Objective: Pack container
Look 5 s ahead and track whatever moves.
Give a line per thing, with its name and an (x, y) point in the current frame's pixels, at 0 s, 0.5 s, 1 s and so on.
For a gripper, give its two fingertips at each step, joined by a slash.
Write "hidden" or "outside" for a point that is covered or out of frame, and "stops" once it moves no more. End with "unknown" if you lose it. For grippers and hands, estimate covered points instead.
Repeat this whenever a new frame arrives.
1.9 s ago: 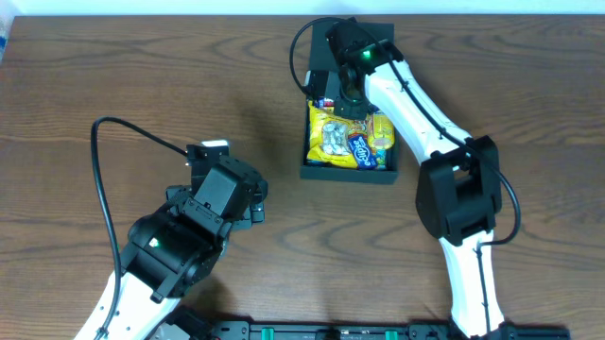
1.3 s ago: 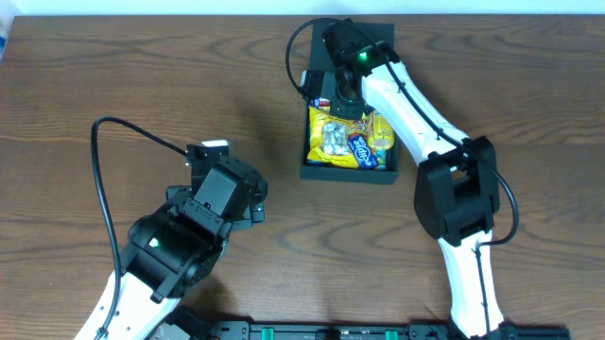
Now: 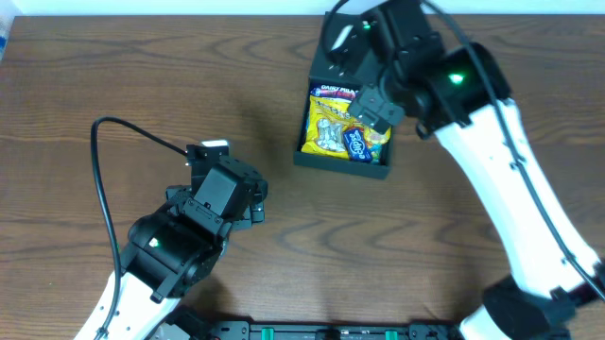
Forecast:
dark green hinged box: (350, 96) (350, 96) (350, 96) (350, 96) (350, 96) (350, 96) (350, 96) (350, 96) (350, 96) (357, 98) (364, 96)
purple Dairy Milk bar: (342, 93) (342, 93) (342, 93) (342, 93) (342, 93) (342, 93) (342, 93) (342, 93) (342, 93) (349, 94) (354, 96)
left gripper: (176, 196)/(257, 206) (176, 196)/(257, 206) (177, 195)/(258, 205) (179, 165)/(261, 171) (181, 114)/(265, 115) (234, 60)/(287, 65) (289, 38)/(313, 51) (306, 38)/(325, 53) (323, 44)/(341, 60) (337, 43)/(354, 59) (344, 40)/(360, 55)
right gripper: (364, 113)/(416, 87) (388, 158)/(453, 136) (396, 178)/(467, 158) (396, 181)/(467, 159) (397, 182)/(467, 160) (397, 183)/(467, 161) (395, 180)/(467, 159) (393, 177)/(467, 158) (392, 180)/(461, 162) stops

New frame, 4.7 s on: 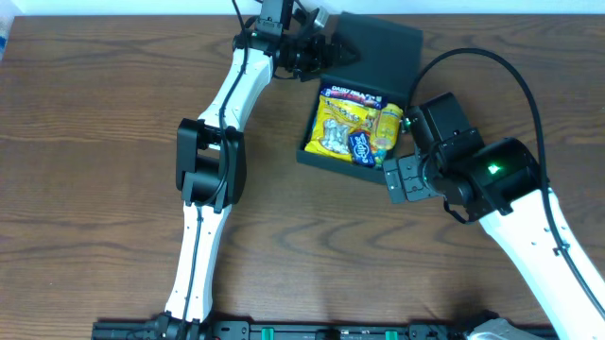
dark green hinged box: (360, 98) (366, 94) (369, 89) (366, 98) (361, 118) (356, 139) stops
left gripper: (342, 42)/(359, 57) (343, 37)/(358, 51) (337, 26)/(346, 34) (330, 38)/(341, 48) (319, 51)/(332, 65) (300, 68)/(317, 85) (274, 89)/(304, 104) (237, 109)/(290, 123) (201, 130)/(275, 142) (199, 131)/(277, 144) (209, 131)/(285, 145)
right gripper: (391, 178)/(459, 162) (391, 178)/(459, 162) (390, 177)/(459, 161) (390, 175)/(459, 160) (389, 175)/(459, 160) (389, 174)/(459, 160) (395, 167)/(465, 158) (408, 156)/(479, 155) (422, 145)/(493, 152) (415, 137)/(480, 145) (408, 132)/(473, 142)

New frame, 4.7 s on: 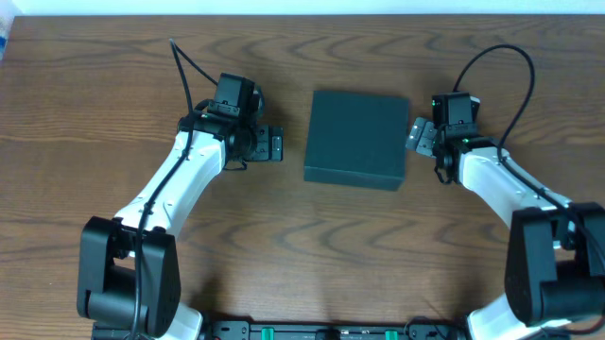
dark green hinged box: (356, 139) (354, 138) (351, 138) (345, 138) (342, 138) (342, 138) (344, 137) (346, 137) (342, 139) (336, 143) (335, 142)
left gripper: (200, 130)/(279, 144) (214, 131)/(289, 147) (225, 130)/(297, 149) (226, 121)/(292, 145) (227, 119)/(290, 148) (227, 127)/(292, 155) (234, 133)/(299, 162) (230, 126)/(295, 154) (225, 121)/(290, 142) (225, 121)/(290, 133) (223, 121)/(288, 141)
right gripper: (410, 135)/(474, 144) (407, 129)/(472, 140) (402, 125)/(469, 138) (395, 124)/(462, 136) (392, 124)/(459, 135) (392, 124)/(459, 135) (393, 121)/(460, 134) (393, 122)/(460, 135) (392, 130)/(460, 140) (389, 141)/(458, 145) (388, 138)/(458, 145)

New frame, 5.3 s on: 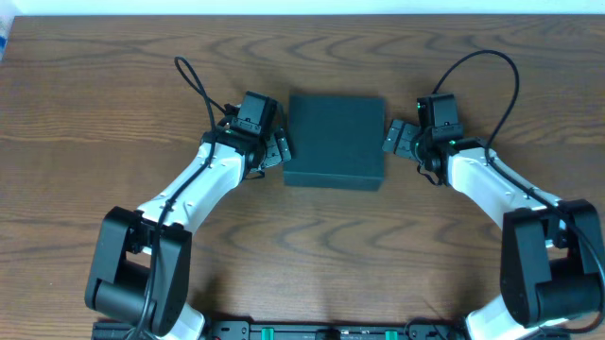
left gripper: (221, 121)/(287, 144) (222, 121)/(289, 146) (224, 122)/(290, 148) (226, 124)/(292, 151) (219, 120)/(284, 146) (190, 123)/(262, 142) (148, 159)/(233, 167) (121, 205)/(211, 207) (118, 228)/(209, 229) stops
right gripper: (387, 136)/(458, 144) (387, 135)/(458, 144) (387, 131)/(458, 142) (387, 130)/(459, 141) (389, 130)/(463, 140) (414, 142)/(495, 154) (449, 190)/(528, 199) (455, 228)/(522, 226) (447, 248)/(515, 245) (443, 251)/(514, 249) (437, 244)/(511, 243)

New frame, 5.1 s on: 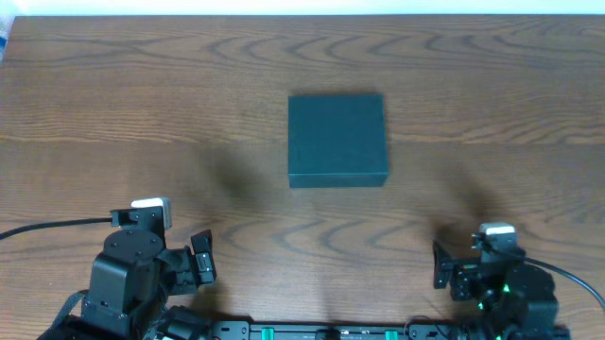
left gripper: (118, 230)/(209, 230) (118, 230)/(209, 230) (118, 230)/(209, 230) (119, 226)/(209, 227) (121, 217)/(211, 217) (149, 227)/(227, 233) (159, 241)/(232, 246) (157, 247)/(229, 250) (154, 254)/(226, 254) stops
right gripper: (436, 242)/(510, 242) (432, 250)/(505, 250) stops

